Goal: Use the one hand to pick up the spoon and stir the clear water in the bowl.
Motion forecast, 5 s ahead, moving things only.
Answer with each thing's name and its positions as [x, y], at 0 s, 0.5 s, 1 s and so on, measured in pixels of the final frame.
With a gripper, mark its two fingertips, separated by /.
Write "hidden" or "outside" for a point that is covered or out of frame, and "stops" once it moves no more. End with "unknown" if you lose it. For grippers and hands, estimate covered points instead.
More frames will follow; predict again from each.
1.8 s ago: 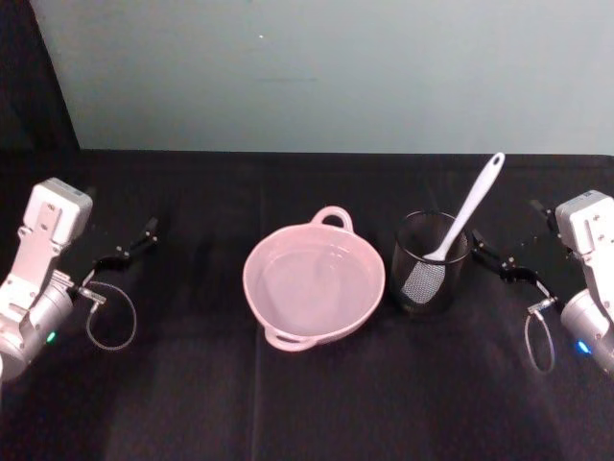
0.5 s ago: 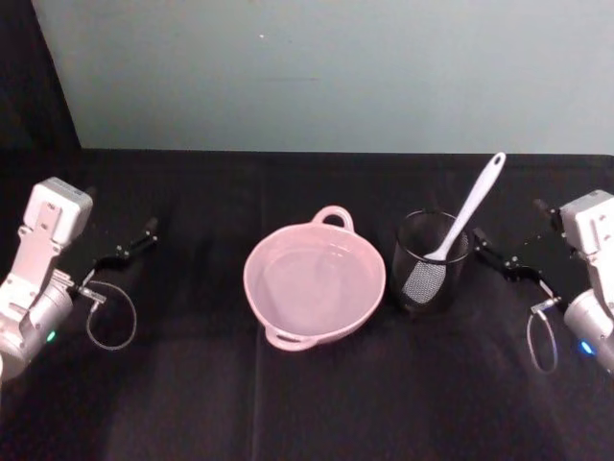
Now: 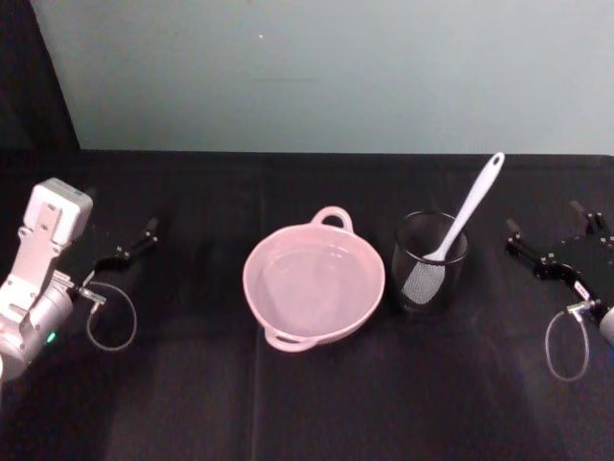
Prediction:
white spatula spoon: [453, 232] [453, 232] [453, 232] [453, 232] [453, 232] [453, 232] [453, 232] [452, 219] [446, 185] [440, 155] [437, 144]
robot's right gripper: [508, 228]/[569, 208] [491, 202]/[539, 203] [484, 175]/[510, 195] [479, 165]/[497, 190] [469, 166]/[493, 179] [468, 156]/[488, 166] [478, 157]/[486, 162] [484, 152]/[487, 153] [471, 119]/[476, 118] [445, 64]/[451, 61] [442, 60]/[448, 57]

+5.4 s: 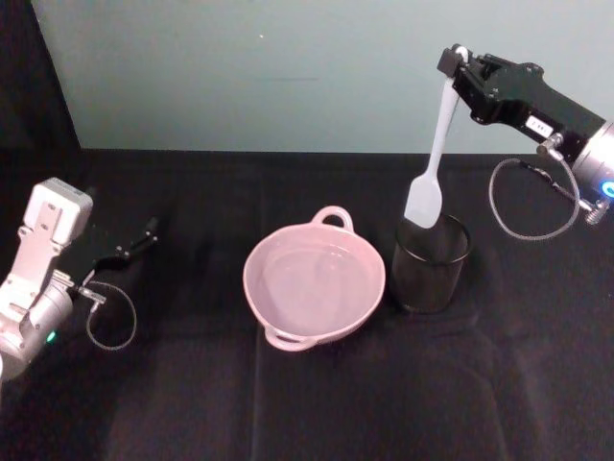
white spatula spoon: [437, 145] [380, 154] [333, 223] [324, 253] [318, 221] [312, 200] [306, 220] [299, 240] [303, 231] [314, 203] [300, 216]
robot's right gripper: [443, 61]/[449, 57] [377, 72]/[382, 68] [321, 152]/[326, 146] [311, 189]/[315, 183] [282, 158]/[286, 153] [313, 130]/[318, 125] [334, 156]/[339, 152] [297, 182]/[301, 177] [267, 171]/[271, 166] [301, 141]/[306, 137] [321, 163]/[326, 158]

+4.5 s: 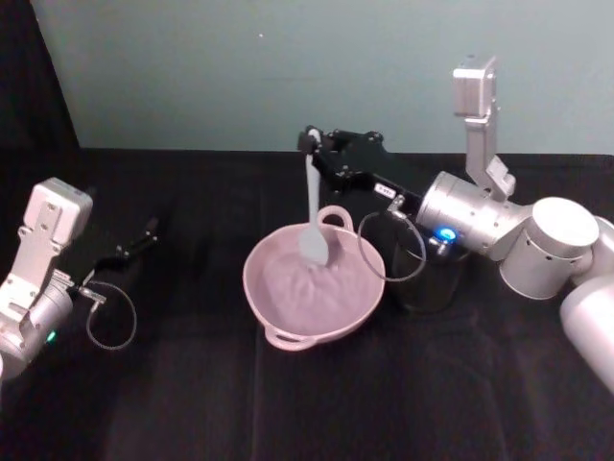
white spatula spoon: [314, 203] [300, 216] [286, 229] [289, 225] [319, 196] [336, 217] [332, 211] [327, 204] [323, 198] [327, 229] [328, 218]
robot's right gripper: [301, 141]/[306, 137] [321, 163]/[326, 158] [280, 184]/[284, 178] [262, 159]/[266, 154] [307, 132]/[311, 128] [321, 156]/[325, 151] [273, 183]/[278, 177] [268, 152]/[272, 148] [314, 133]/[318, 129] [314, 166]/[319, 161] [268, 177]/[273, 171]

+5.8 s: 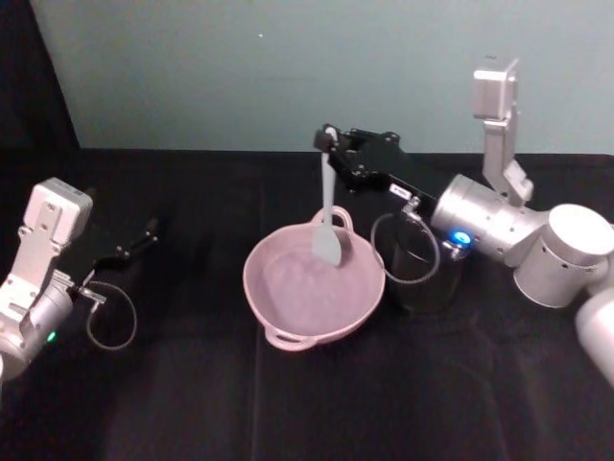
white spatula spoon: [328, 202] [311, 213] [294, 225] [296, 221] [325, 211] [326, 231] [292, 240] [290, 217] [326, 206] [327, 219] [288, 229]
robot's right gripper: [317, 139]/[322, 135] [329, 163]/[333, 158] [284, 188]/[288, 182] [272, 160]/[277, 155] [317, 141]/[322, 137] [317, 172]/[322, 167] [264, 184]/[269, 179] [265, 153]/[270, 148] [321, 138]/[326, 134] [313, 170]/[318, 165] [255, 183]/[259, 178]

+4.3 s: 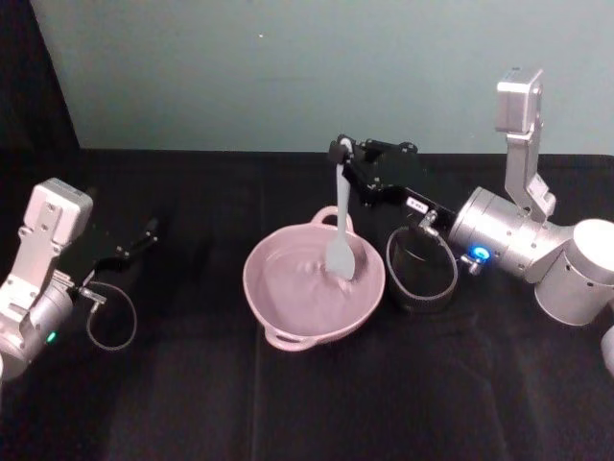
white spatula spoon: [342, 215] [304, 225] [283, 226] [335, 186] [380, 129] [430, 139] [442, 187] [446, 208] [448, 223] [449, 226] [451, 228]
robot's right gripper: [331, 150]/[336, 145] [271, 195]/[276, 190] [256, 163]/[260, 158] [330, 120]/[335, 115] [382, 42]/[388, 38] [446, 57]/[452, 54] [462, 109]/[468, 108] [474, 135]/[478, 136] [483, 148]/[487, 150] [488, 148]/[501, 156] [492, 172]/[519, 183]

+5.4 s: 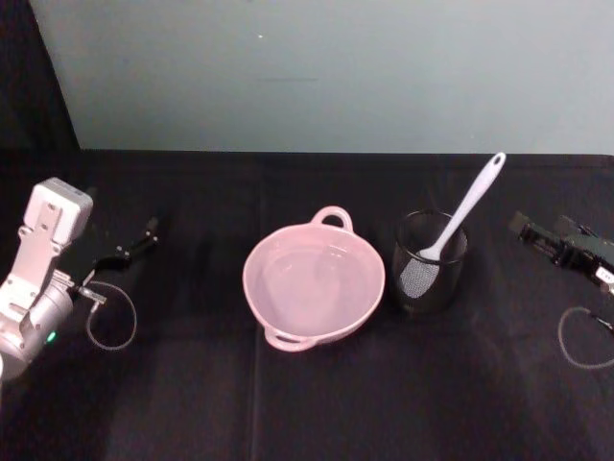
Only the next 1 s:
robot's right gripper: [513, 222]/[556, 222] [490, 219]/[538, 206] [479, 223]/[528, 206]

